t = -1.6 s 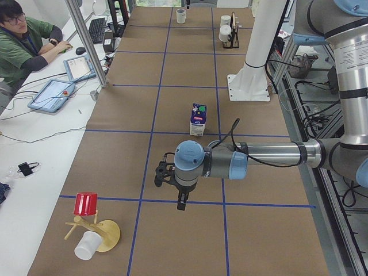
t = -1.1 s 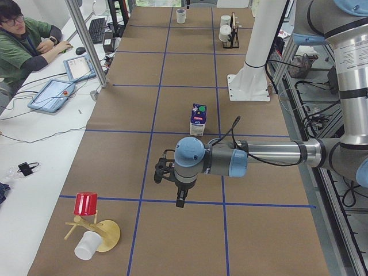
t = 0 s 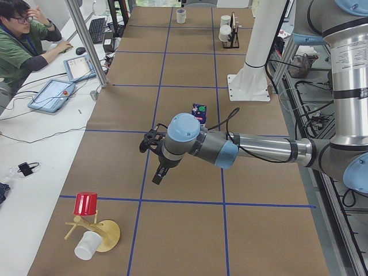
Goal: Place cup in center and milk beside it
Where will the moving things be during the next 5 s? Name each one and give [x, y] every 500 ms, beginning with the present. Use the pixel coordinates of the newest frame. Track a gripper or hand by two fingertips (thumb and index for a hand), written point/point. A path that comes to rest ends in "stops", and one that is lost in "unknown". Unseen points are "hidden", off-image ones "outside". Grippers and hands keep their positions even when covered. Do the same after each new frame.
white mug: [181, 16] [181, 16] [181, 16] [181, 16] [175, 17] [168, 18] [163, 24] [163, 45] [178, 64] [183, 71] [185, 75]
hand on the left: [29, 15]/[27, 10] [29, 14]/[27, 9] [29, 13]/[26, 7] [28, 12]/[26, 6] [27, 14]/[24, 10] [25, 16]/[23, 14] [23, 17]/[21, 16] [23, 15]/[21, 15] [24, 15]/[22, 14] [24, 15]/[22, 13] [25, 15]/[23, 11]
robot's right gripper: [184, 8]/[181, 3] [185, 11]/[182, 5] [185, 14]/[182, 9] [185, 15]/[183, 12] [182, 14]/[182, 14] [173, 12]/[173, 12] [164, 24]/[164, 24] [166, 48]/[166, 48] [178, 65]/[178, 64] [184, 73]/[184, 73] [184, 77]/[184, 77]

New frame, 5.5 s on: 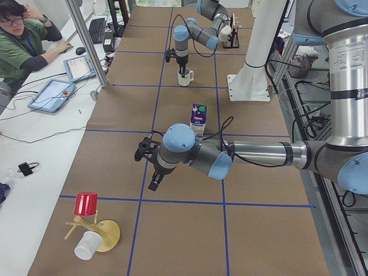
robot's left gripper: [153, 186]/[162, 167] [152, 186]/[162, 167] [146, 175]/[156, 157] [143, 153]/[155, 136] [156, 125]/[165, 109] [175, 116]/[181, 101] [189, 113]/[192, 99] [192, 117]/[195, 104] [194, 121]/[197, 108] [196, 121]/[199, 109] [197, 117]/[198, 110]
robot's right gripper: [184, 78]/[185, 78] [178, 74]/[180, 69] [160, 46]/[161, 39] [159, 16]/[158, 10] [176, 4]/outside [188, 4]/outside stops

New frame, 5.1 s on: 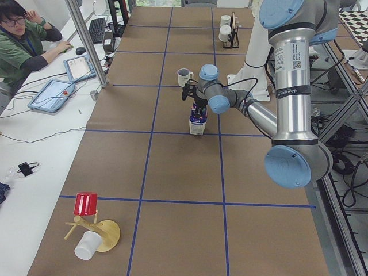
blue and white milk carton: [198, 119] [193, 102] [186, 87] [182, 80] [181, 79] [182, 79] stops
robot's left gripper: [197, 116]/[198, 110] [194, 102]/[195, 96] [185, 80]/[185, 75] [181, 73]/[181, 68] [180, 74]/[180, 69] [180, 75]/[181, 70] [182, 76]/[183, 71] [181, 75]/[183, 65] [178, 70]/[180, 60] [160, 85]/[167, 75] [145, 125]/[156, 114]

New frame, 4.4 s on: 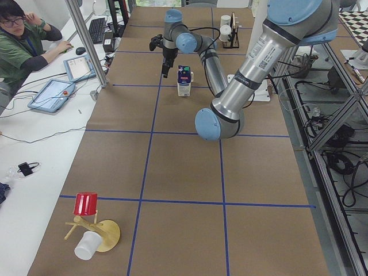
hand on the left: [26, 18]/[23, 16] [27, 18]/[24, 15] [27, 18]/[24, 15] [28, 18]/[25, 15] [27, 18]/[24, 15] [27, 18]/[22, 15] [26, 17]/[20, 14] [26, 16]/[20, 10] [28, 19]/[22, 14] [36, 33]/[32, 31] [43, 46]/[41, 48]
robot's left gripper: [165, 78]/[171, 68] [148, 112]/[158, 102] [150, 166]/[160, 150] [167, 189]/[174, 170] [169, 189]/[175, 170] [171, 190]/[177, 171] [172, 192]/[179, 172] [175, 193]/[180, 173] [176, 195]/[182, 175] stops

